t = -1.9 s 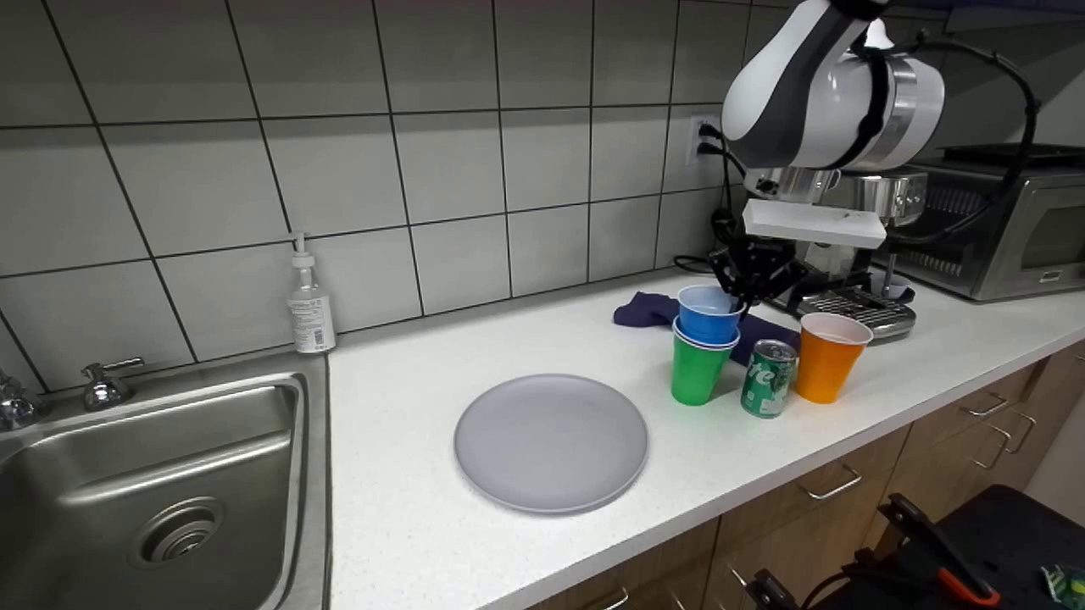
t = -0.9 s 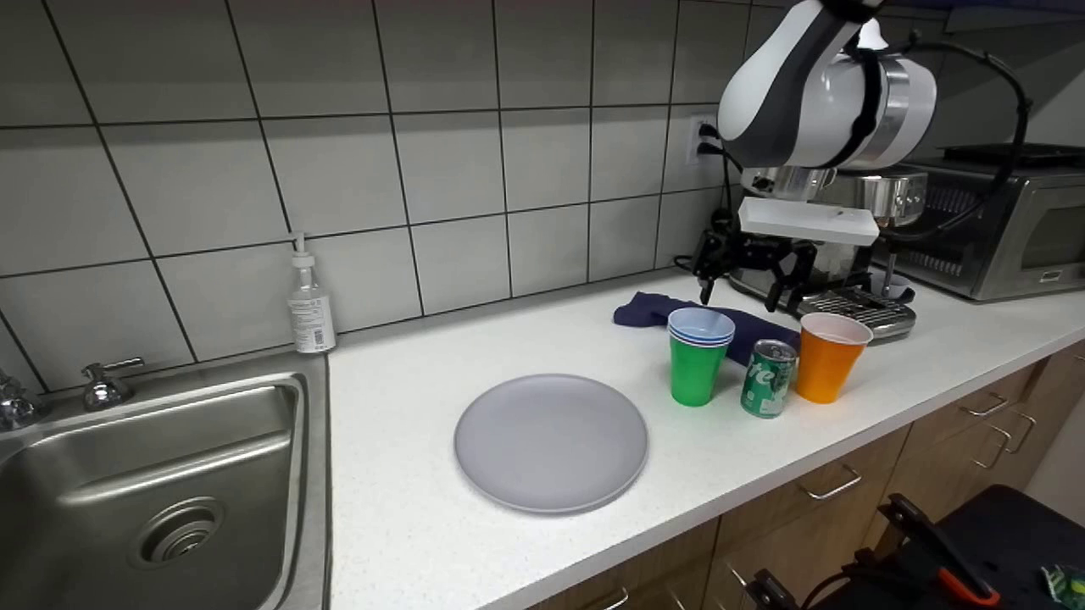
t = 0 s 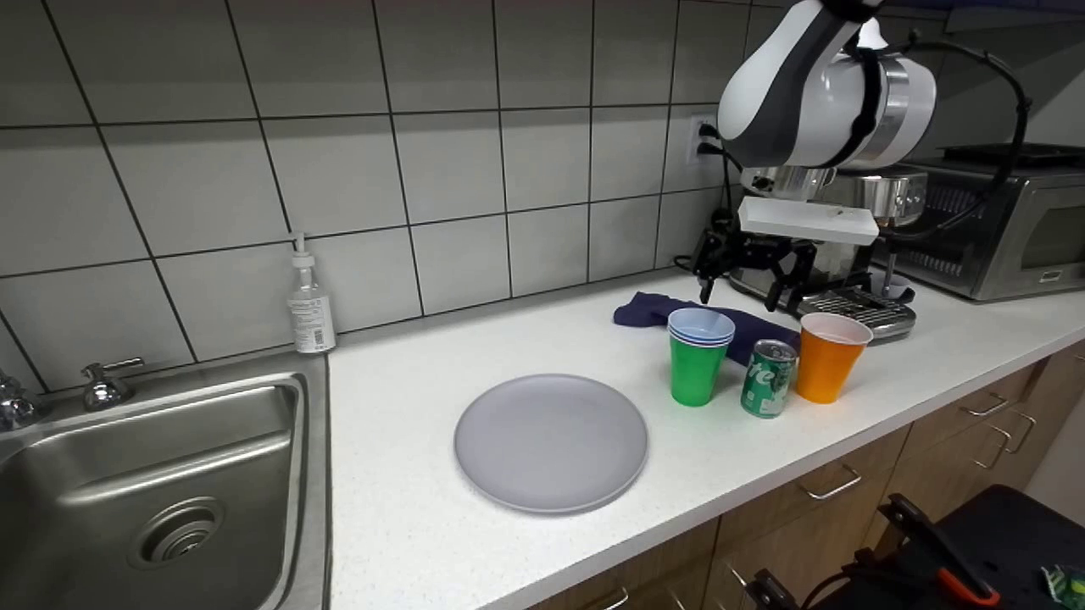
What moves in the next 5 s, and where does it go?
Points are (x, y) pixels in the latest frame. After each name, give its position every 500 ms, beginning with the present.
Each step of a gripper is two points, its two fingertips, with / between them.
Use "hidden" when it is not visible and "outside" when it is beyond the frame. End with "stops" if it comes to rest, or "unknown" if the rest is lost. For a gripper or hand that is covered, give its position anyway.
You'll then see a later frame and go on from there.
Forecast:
gripper: (767, 307)/(707, 303) (767, 307)/(707, 303) (767, 307)/(707, 303) (774, 301)/(714, 297) (790, 292)/(732, 288) (806, 289)/(749, 287) (815, 298)/(759, 298) (818, 311)/(762, 312) (821, 324)/(765, 326) stops

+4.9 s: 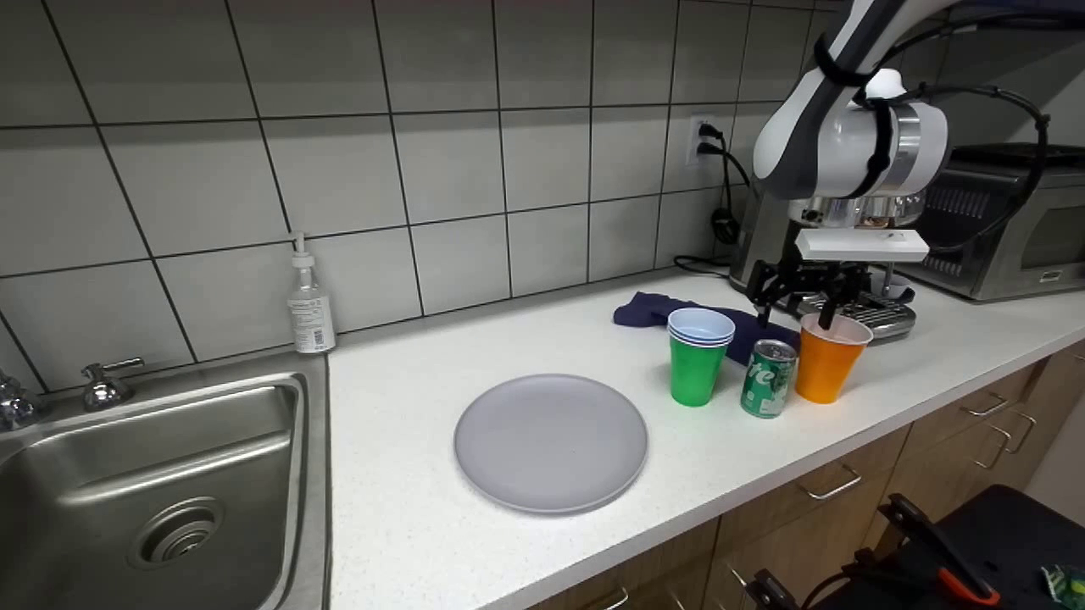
orange plastic cup: (829, 356) (829, 356) (829, 356) (825, 353) (819, 349) (816, 345) (811, 331) (808, 309) (805, 291) (788, 279) (772, 267)
gripper: (822, 326)/(766, 328) (821, 326)/(765, 328) (821, 328)/(765, 330) (805, 332)/(776, 333) (792, 328)/(788, 328) (794, 325)/(791, 325) (793, 307)/(791, 308) (792, 286)/(790, 287) (793, 269)/(790, 270) (776, 257)/(774, 258) (760, 247)/(758, 248)

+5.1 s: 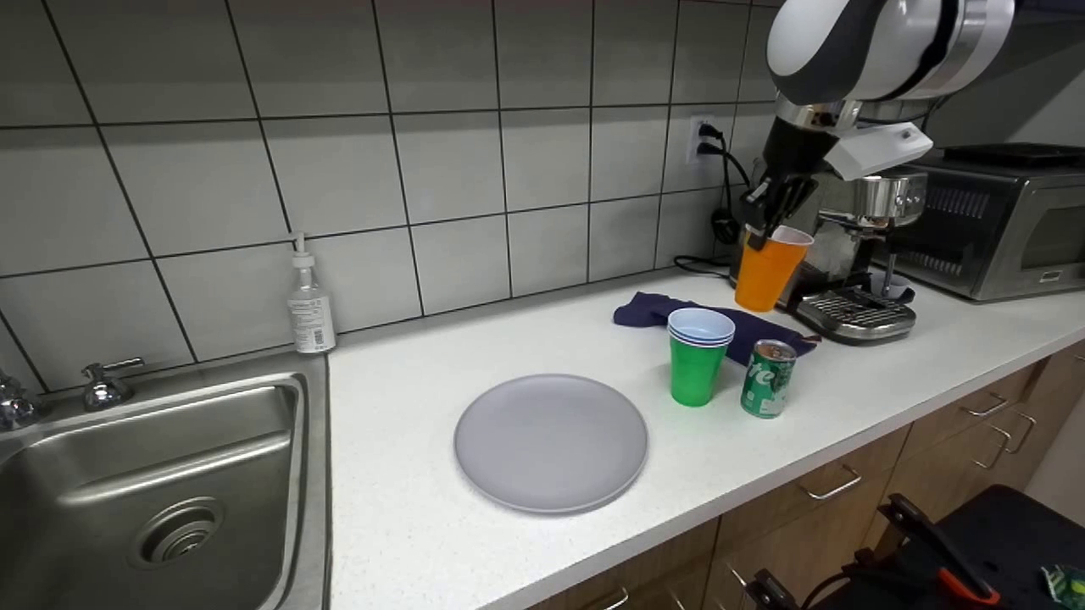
orange plastic cup: (770, 266) (753, 261) (740, 257) (734, 256) (724, 262) (717, 272) (712, 281) (709, 285) (709, 290) (708, 300) (707, 310)
gripper: (758, 246)/(756, 247) (740, 243)/(738, 244) (728, 234)/(726, 235) (723, 230)/(721, 231) (709, 236)/(707, 237) (702, 244)/(699, 245) (698, 255)/(696, 256) (695, 259)/(692, 260) (694, 264)/(692, 265) (694, 275)/(692, 276) (692, 289)/(690, 290)

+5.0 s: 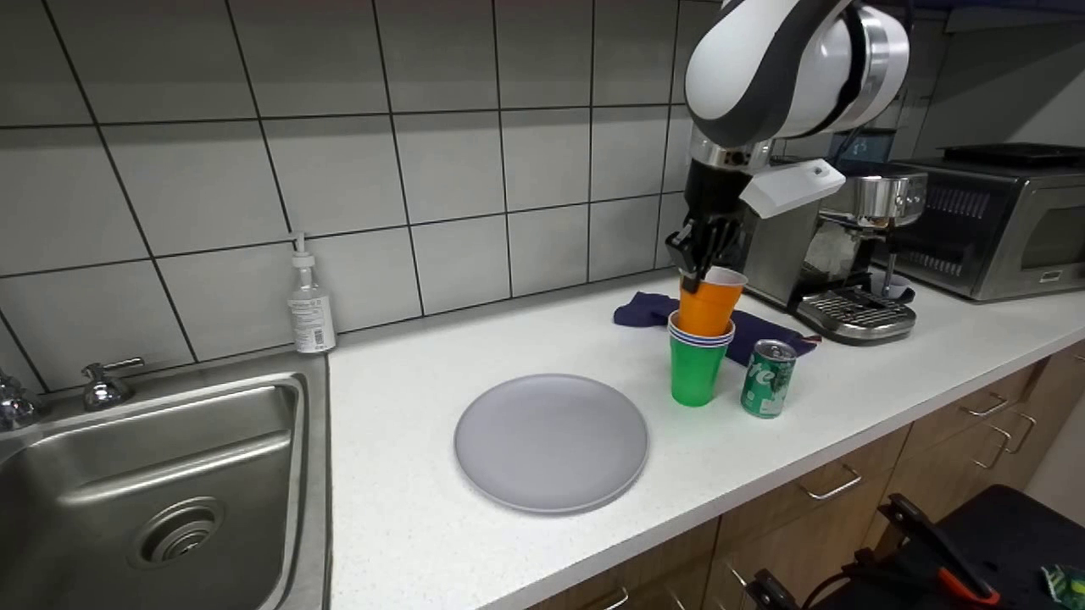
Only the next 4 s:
orange plastic cup: (707, 310) (702, 321) (702, 329) (701, 337) (699, 345) stops
gripper: (692, 289)/(690, 290) (688, 300)/(686, 302) (688, 309)/(686, 310) (686, 314)/(684, 316) (692, 309)/(676, 321) (703, 295)/(665, 317) (711, 272)/(669, 287) (743, 263)/(704, 277) (784, 258)/(749, 274)

